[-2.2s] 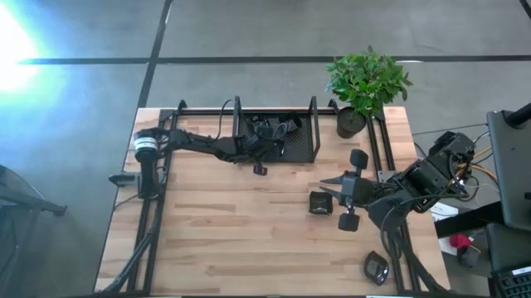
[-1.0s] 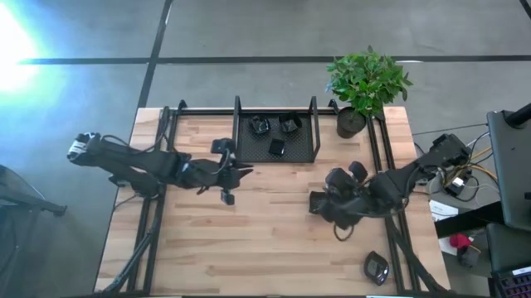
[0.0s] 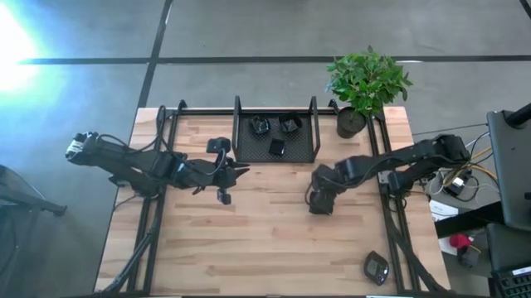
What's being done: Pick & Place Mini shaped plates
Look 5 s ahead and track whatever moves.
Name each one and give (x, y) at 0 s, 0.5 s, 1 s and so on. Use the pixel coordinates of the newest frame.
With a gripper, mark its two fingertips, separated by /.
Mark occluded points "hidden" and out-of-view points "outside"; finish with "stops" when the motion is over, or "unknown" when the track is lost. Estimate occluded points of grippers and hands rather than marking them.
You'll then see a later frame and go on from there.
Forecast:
black square mini plate: (321, 203) (321, 203) (316, 203) (297, 191) (285, 150) (290, 125) (285, 115) (287, 116) stops
robot's right gripper: (325, 193)/(328, 188) (322, 195)/(325, 191) (322, 196)/(322, 195) (303, 188)/(303, 188) (296, 141)/(296, 141) (299, 120)/(299, 120) (291, 110)/(291, 110) (294, 114)/(294, 114) (299, 114)/(299, 114) stops

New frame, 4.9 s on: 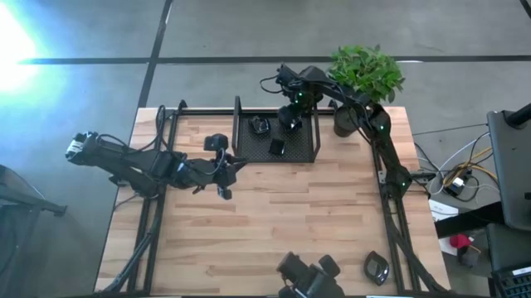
robot's left gripper: (247, 158)/(247, 161) (246, 157)/(246, 160) (245, 155)/(245, 157) (245, 155)/(245, 157) (245, 155)/(245, 157) (245, 155)/(245, 157) (244, 154)/(244, 157) (241, 185)/(241, 188) (238, 198)/(239, 202) (245, 205)/(245, 208) (246, 206)/(247, 209)
robot's right gripper: (295, 116)/(299, 114) (296, 111)/(298, 109) (294, 116)/(296, 114) (296, 115)/(298, 114) (295, 116)/(297, 114) (293, 113)/(295, 111) (290, 127)/(291, 124) (316, 180)/(316, 176) (354, 231)/(354, 228) (373, 258)/(375, 256) (365, 268)/(368, 266)

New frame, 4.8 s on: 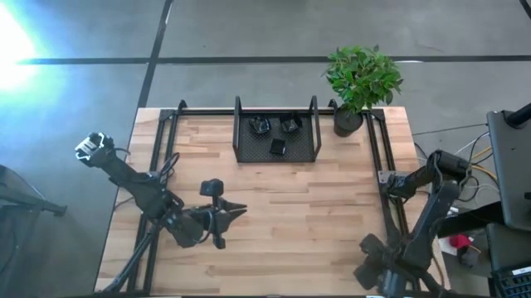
black leaf-shaped mini plate: (376, 268) (376, 268) (376, 268) (376, 268) (376, 266) (371, 260) (347, 237) (312, 212) (291, 205) (283, 206) (281, 206)
robot's left gripper: (246, 206)/(247, 209) (246, 206)/(247, 209) (247, 206)/(247, 209) (247, 206)/(247, 209) (247, 206)/(247, 209) (247, 206)/(247, 209) (247, 210)/(247, 213) (254, 217)/(254, 219) (269, 217)/(268, 222) (276, 219)/(276, 223) (277, 216)/(276, 220)
robot's right gripper: (368, 264)/(371, 262) (363, 277)/(365, 275) (365, 279)/(368, 277) (365, 276)/(368, 274) (364, 274)/(366, 272) (365, 269)/(365, 269) (344, 248)/(344, 248) (315, 218)/(315, 218) (296, 215)/(296, 215) (290, 218)/(290, 218) (287, 218)/(287, 218)

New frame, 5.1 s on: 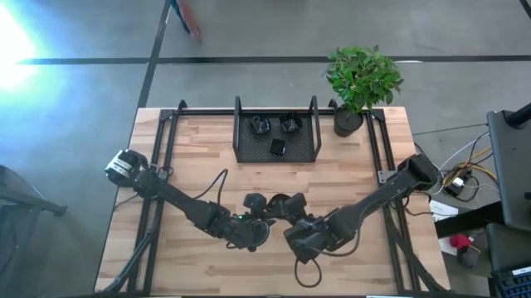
black leaf-shaped mini plate: (280, 206) (280, 206) (280, 204) (270, 174) (261, 144) (260, 123) stops
robot's left gripper: (276, 216)/(275, 220) (276, 216)/(276, 217) (276, 214)/(276, 214) (269, 195)/(269, 195) (257, 157)/(257, 157) (254, 131)/(254, 131) (261, 123)/(261, 123) (256, 132)/(256, 132) (258, 132)/(258, 132) (259, 128)/(258, 130) (258, 126)/(257, 129)
robot's right gripper: (287, 217)/(287, 217) (287, 217)/(287, 217) (288, 218)/(287, 215) (294, 214)/(293, 208) (301, 206)/(301, 201) (304, 204)/(303, 199) stops

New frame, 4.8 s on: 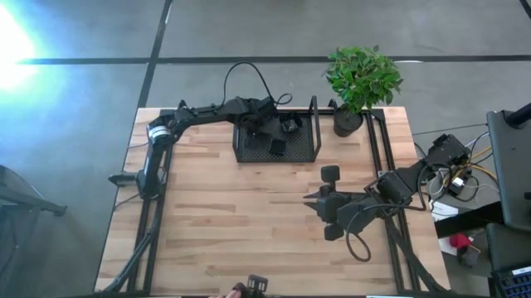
robot's left gripper: (257, 126)/(257, 129) (262, 133)/(262, 136) (253, 128)/(253, 130) (250, 120)/(250, 122) (258, 115)/(258, 117) (250, 143)/(250, 143) (212, 158)/(212, 158) (189, 154)/(189, 154) (187, 155)/(187, 155) (197, 163)/(197, 163) (205, 171)/(205, 171)
robot's right gripper: (305, 202)/(304, 198) (305, 202)/(305, 198) (305, 202)/(305, 197) (306, 201)/(305, 197) (307, 200)/(307, 196) (325, 183)/(325, 183) (339, 182)/(339, 182) (352, 177)/(352, 177) (354, 178)/(354, 178) (354, 180)/(354, 180) (349, 181)/(349, 181)

